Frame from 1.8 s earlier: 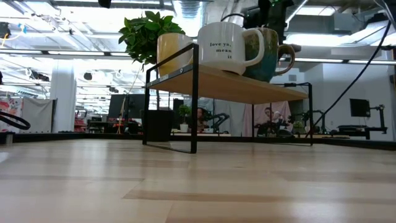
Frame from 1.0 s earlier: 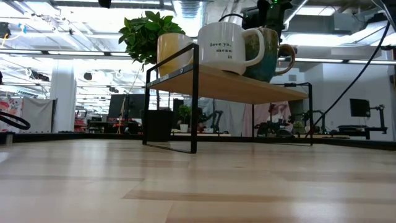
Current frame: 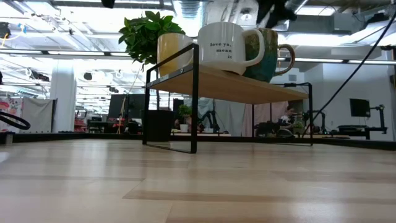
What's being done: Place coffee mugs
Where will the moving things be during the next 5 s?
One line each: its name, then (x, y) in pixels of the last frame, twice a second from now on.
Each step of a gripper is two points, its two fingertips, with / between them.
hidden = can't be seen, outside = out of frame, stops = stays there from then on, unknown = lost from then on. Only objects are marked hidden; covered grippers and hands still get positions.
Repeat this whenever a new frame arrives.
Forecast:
black mug: hidden hidden hidden (0, 90) (62, 95) (96, 95) (173, 97) (333, 101) (393, 102) stops
robot's left gripper: outside outside outside outside (59, 103)/(59, 103) (78, 77)/(78, 77) (141, 107)/(141, 107) (264, 117)/(264, 117) (265, 104)/(265, 104) outside (142, 2)/(142, 2)
robot's right gripper: (257, 24)/(264, 32) outside outside outside outside outside outside outside outside outside outside

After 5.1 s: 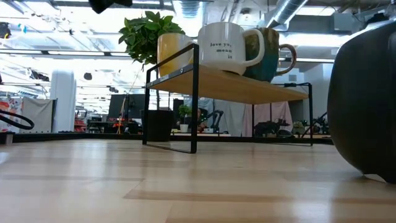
black mug: (393, 102) (393, 102) (393, 102) (381, 41) (338, 7) (299, 26) (292, 54) (285, 66) (284, 68) stops
robot's right gripper: outside (391, 22)/outside outside outside outside (310, 35)/(311, 35) (303, 57)/(305, 58) (297, 69)/(298, 69) (295, 71)/(298, 71) (286, 64)/(292, 65) (289, 64)/(300, 65)

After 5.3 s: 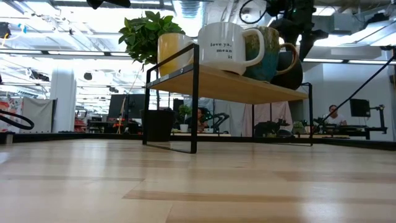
robot's left gripper: (135, 0)/(135, 0) (135, 0)/(135, 0) (135, 0)/(135, 0) (135, 1)/(135, 1) (136, 3)/(136, 3) (136, 2)/(136, 2) outside outside (105, 1)/(105, 1) outside outside
robot's right gripper: (289, 59)/(300, 62) (291, 50)/(302, 53) (296, 44)/(306, 47) (296, 63)/(296, 64) (298, 70)/(298, 70) (293, 64)/(293, 64) (285, 5)/(285, 5) outside outside outside outside

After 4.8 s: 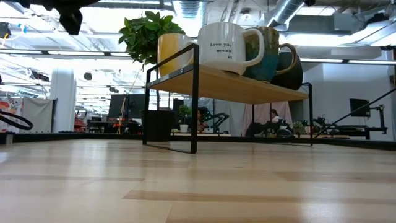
robot's left gripper: outside outside (99, 7)/(99, 7) (108, 26)/(108, 26) (104, 54)/(104, 54) stops
robot's right gripper: outside outside outside outside outside outside (309, 2)/(309, 2) (326, 13)/(326, 13) (327, 26)/(327, 27) (330, 48)/(328, 49) (330, 49)/(328, 51)

